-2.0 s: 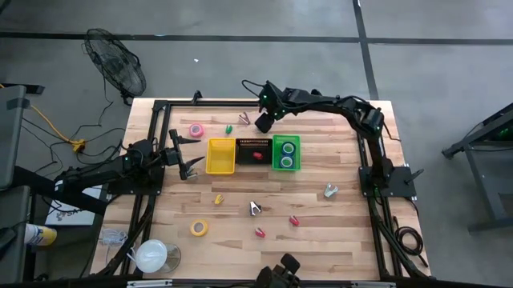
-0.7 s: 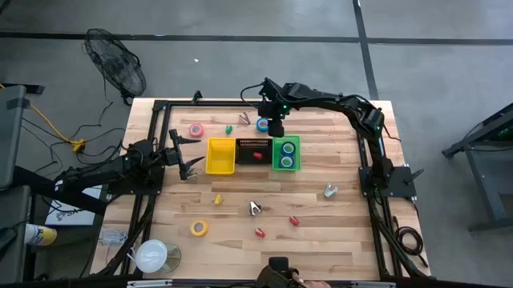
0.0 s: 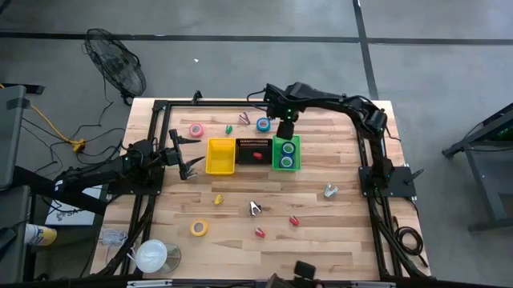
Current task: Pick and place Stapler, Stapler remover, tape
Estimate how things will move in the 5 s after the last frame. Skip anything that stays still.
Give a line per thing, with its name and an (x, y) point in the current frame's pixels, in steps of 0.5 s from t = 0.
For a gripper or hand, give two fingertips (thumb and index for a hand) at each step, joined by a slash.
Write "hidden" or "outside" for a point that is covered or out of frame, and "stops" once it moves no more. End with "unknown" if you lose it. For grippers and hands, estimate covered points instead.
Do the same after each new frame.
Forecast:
robot's right gripper: (287, 127)/(289, 121) (305, 136)/(308, 130) (305, 148)/(309, 140) (308, 177)/(311, 170) (326, 188)/(324, 180) (331, 193)/(326, 185) (332, 195)/(325, 184) (332, 195)/(324, 185) (334, 194)/(326, 185) stops

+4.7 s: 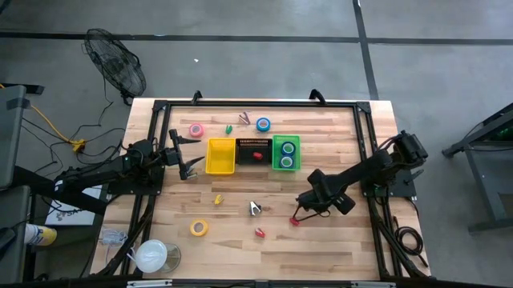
robot's left gripper: (201, 141)/(205, 157) (201, 142)/(205, 157) (201, 142)/(205, 157) (201, 141)/(205, 157) (201, 142)/(205, 157) (201, 142)/(205, 157) (201, 141)/(205, 157) (201, 142)/(205, 157) (201, 140)/(205, 155) (209, 136)/(211, 151) (234, 131)/(234, 146)
robot's right gripper: (337, 194)/(327, 186) (337, 194)/(329, 186) (337, 193)/(330, 185) (333, 192)/(329, 187) (323, 191)/(322, 187) (320, 182)/(319, 178) (312, 172)/(312, 168) (305, 165)/(305, 161) (293, 158)/(294, 154) (267, 146)/(268, 142) (248, 143)/(248, 139)

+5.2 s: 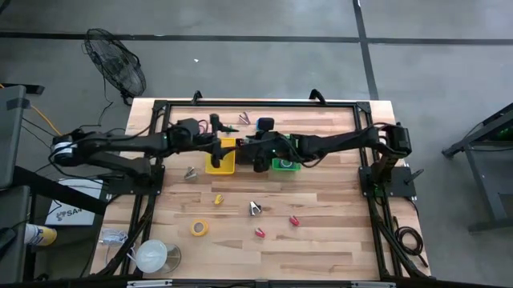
robot's left gripper: (240, 132)/(240, 147) (244, 131)/(245, 147) (245, 135)/(245, 147) (245, 139)/(245, 147) (245, 140)/(245, 146) (246, 139)/(245, 146) (246, 141)/(245, 146) (245, 139)/(245, 144) (237, 130)/(238, 134) (222, 137)/(224, 142) (223, 143)/(224, 147)
robot's right gripper: (246, 143)/(246, 138) (243, 143)/(243, 138) (242, 143)/(242, 139) (242, 143)/(242, 139) (242, 143)/(242, 139) (241, 143)/(241, 138) (240, 145)/(240, 140) (240, 145)/(241, 137) (254, 142)/(257, 130) (260, 139)/(264, 128) (265, 140)/(269, 130)

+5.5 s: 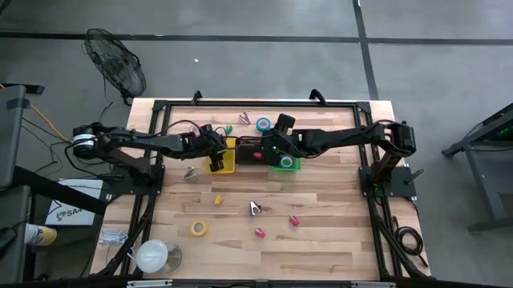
robot's left gripper: (223, 141)/(226, 150) (211, 139)/(213, 150) (188, 151)/(190, 162) (182, 162)/(186, 173) (184, 165)/(187, 176) (186, 166)/(190, 177) (187, 168)/(192, 180) (185, 163)/(191, 177) (189, 166)/(195, 180) (190, 167)/(195, 178) (192, 170)/(194, 174)
robot's right gripper: (266, 141)/(270, 130) (270, 142)/(273, 132) (270, 143)/(274, 132) (272, 143)/(275, 133) (273, 143)/(276, 133) (273, 143)/(276, 133) (277, 145)/(280, 135) (280, 146)/(282, 135) stops

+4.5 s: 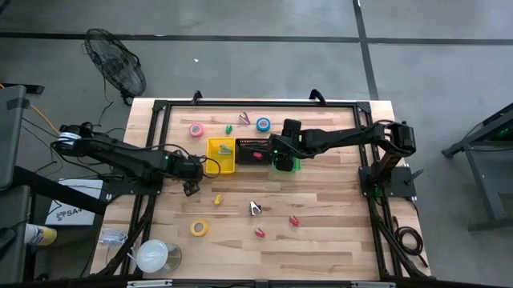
robot's left gripper: (190, 167)/(195, 178) (192, 170)/(194, 174) (193, 170)/(194, 174) (203, 159)/(204, 164) (215, 156)/(215, 160) (218, 150)/(219, 154) (221, 150)/(222, 157) (221, 147)/(223, 160) (215, 132)/(218, 144) (211, 126)/(213, 139) (223, 115)/(226, 128)
robot's right gripper: (279, 148)/(282, 137) (279, 148)/(282, 138) (279, 150)/(281, 139) (279, 150)/(281, 139) (279, 150)/(281, 139) (278, 151)/(280, 141) (278, 151)/(280, 141) (278, 152)/(280, 141) (266, 140)/(269, 129) (256, 121)/(261, 112) (267, 116)/(272, 106)

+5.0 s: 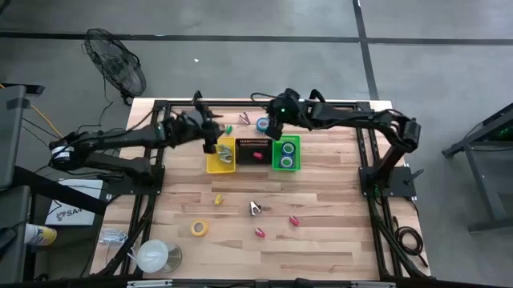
hand on the left: outside (210, 282)/(207, 271) (217, 274)/(213, 264) (223, 266)/(219, 255) (223, 266)/(221, 253) (222, 266)/(223, 251) (221, 267)/(222, 251) (219, 270)/(220, 256) (218, 272)/(217, 259) outside outside
robot's left gripper: (223, 115)/(226, 128) (241, 103)/(240, 116) (249, 109)/(243, 120) (250, 110)/(243, 119) (247, 112)/(240, 120) (248, 114)/(241, 121) (246, 115)/(238, 122) (241, 117)/(239, 120) (239, 113)/(236, 116) (228, 124)/(226, 127) (225, 133)/(222, 137)
robot's right gripper: (267, 116)/(272, 106) (287, 117)/(292, 107) (298, 130)/(302, 120) (311, 138)/(315, 129) (318, 141)/(323, 133) stops

